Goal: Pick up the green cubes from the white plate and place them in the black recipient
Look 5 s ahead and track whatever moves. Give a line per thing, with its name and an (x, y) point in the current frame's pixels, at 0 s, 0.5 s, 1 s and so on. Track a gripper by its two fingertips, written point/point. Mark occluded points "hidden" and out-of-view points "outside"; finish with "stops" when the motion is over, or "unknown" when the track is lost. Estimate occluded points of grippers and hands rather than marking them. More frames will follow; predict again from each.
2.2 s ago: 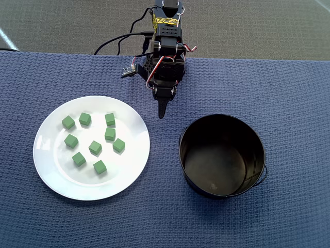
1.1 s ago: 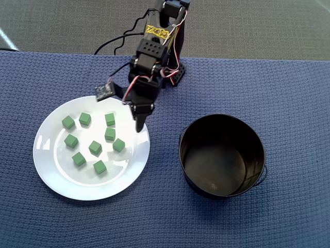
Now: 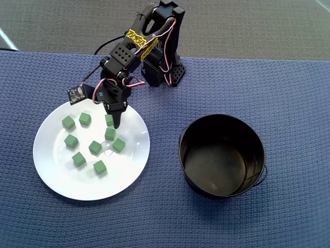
green cube: (110, 119) (111, 119) (113, 118) (114, 118) (128, 111) (186, 135) (193, 149) (200, 162) (205, 173) stops
gripper: (111, 115)/(113, 123) (108, 112)/(112, 120) (103, 116)/(105, 120) (109, 117)/(110, 118) (125, 109)/(125, 111) (177, 133)/(178, 135) (215, 144)/(216, 146) (190, 138)/(204, 159) (116, 138)/(108, 154) (128, 133)/(118, 141) (130, 136)/(120, 145)

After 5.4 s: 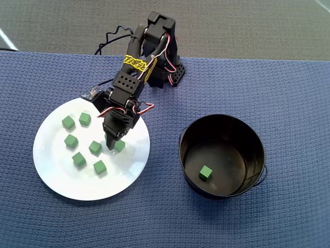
green cube: (119, 145) (119, 145) (122, 140) (144, 122) (194, 126) (222, 150) (213, 163) stops
gripper: (124, 137)/(116, 145) (121, 139)/(116, 145) (118, 140)/(117, 141) (143, 115)/(142, 117) (190, 125)/(190, 127) (223, 143)/(224, 144) (212, 141)/(218, 157) (138, 127)/(136, 133) (121, 122)/(119, 129) (111, 125)/(110, 134) (105, 129)/(104, 137)

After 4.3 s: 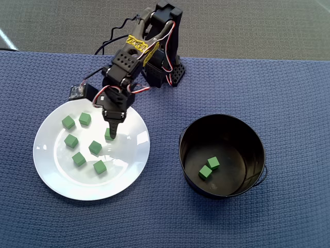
green cube: (213, 163) (213, 163) (213, 163) (213, 163) (213, 163) (213, 163) (213, 163) (215, 167) (218, 172) stops
green cube: (110, 134) (110, 134) (110, 134) (110, 132) (122, 133) (155, 141) (187, 148) (209, 153) (212, 153) stops
gripper: (115, 123)/(114, 133) (107, 127)/(106, 137) (107, 128)/(106, 134) (110, 130)/(110, 131) (113, 123)/(113, 124) (174, 114)/(174, 115) (204, 139)/(204, 141) (203, 138)/(210, 152) (148, 116)/(148, 117) (118, 117)/(117, 117) (108, 127)/(104, 130)

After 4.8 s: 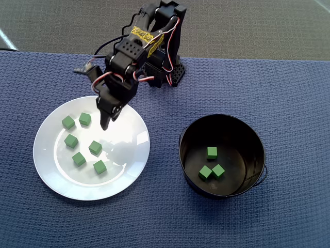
green cube: (205, 173) (205, 173) (205, 173) (205, 173) (205, 173) (205, 173) (205, 173) (203, 175) (201, 178) stops
green cube: (218, 172) (218, 172) (218, 172) (218, 172) (218, 172) (218, 172) (218, 172) (222, 176) (227, 182) stops
green cube: (212, 153) (212, 153) (212, 153) (212, 153) (212, 153) (212, 153) (212, 153) (210, 156) (207, 160) stops
green cube: (95, 147) (95, 147) (95, 147) (97, 143) (98, 139) (133, 141) (192, 146) (214, 145) (212, 142) stops
gripper: (112, 123)/(109, 126) (105, 130)/(99, 136) (101, 139)/(94, 146) (98, 142)/(92, 149) (97, 141)/(96, 142) (129, 127)/(128, 128) (207, 131)/(207, 133) (200, 135)/(204, 147) (111, 133)/(106, 141) (98, 141)/(89, 147) (100, 156)/(91, 161)

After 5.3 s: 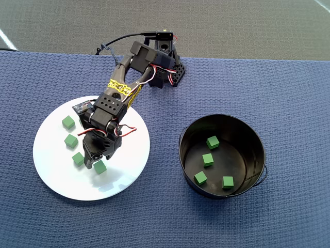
green cube: (100, 167) (100, 167) (139, 160) (179, 152) (218, 145) (220, 155) (223, 164) (224, 170) stops
green cube: (79, 159) (79, 159) (79, 159) (79, 159) (79, 159) (79, 159) (79, 159) (79, 159) (79, 159) (79, 160) (86, 157)
gripper: (106, 161)/(97, 166) (106, 165)/(97, 170) (107, 161)/(105, 162) (165, 128)/(164, 129) (217, 142)/(218, 144) (196, 138)/(194, 146) (102, 131)/(93, 132) (86, 146)/(74, 150) (90, 154)/(80, 160) (89, 155)/(80, 162) (86, 153)/(81, 157)

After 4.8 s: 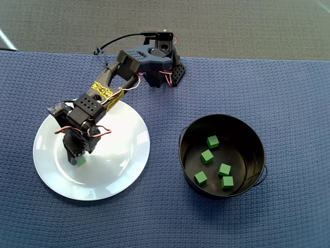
green cube: (79, 160) (96, 153) (112, 146) (185, 140) (205, 163) (205, 169) stops
green cube: hidden hidden (71, 141) (71, 141) (71, 141) (71, 141) (71, 141) (71, 141) (71, 141) (72, 135) (117, 134)
gripper: (88, 155)/(80, 161) (86, 153)/(84, 154) (109, 145)/(108, 146) (189, 139)/(189, 141) (219, 147)/(223, 156) (128, 137)/(120, 144) (80, 131)/(68, 136) (78, 137)/(69, 146) (76, 141)/(69, 150) (76, 139)/(75, 140) (97, 132)/(96, 133)

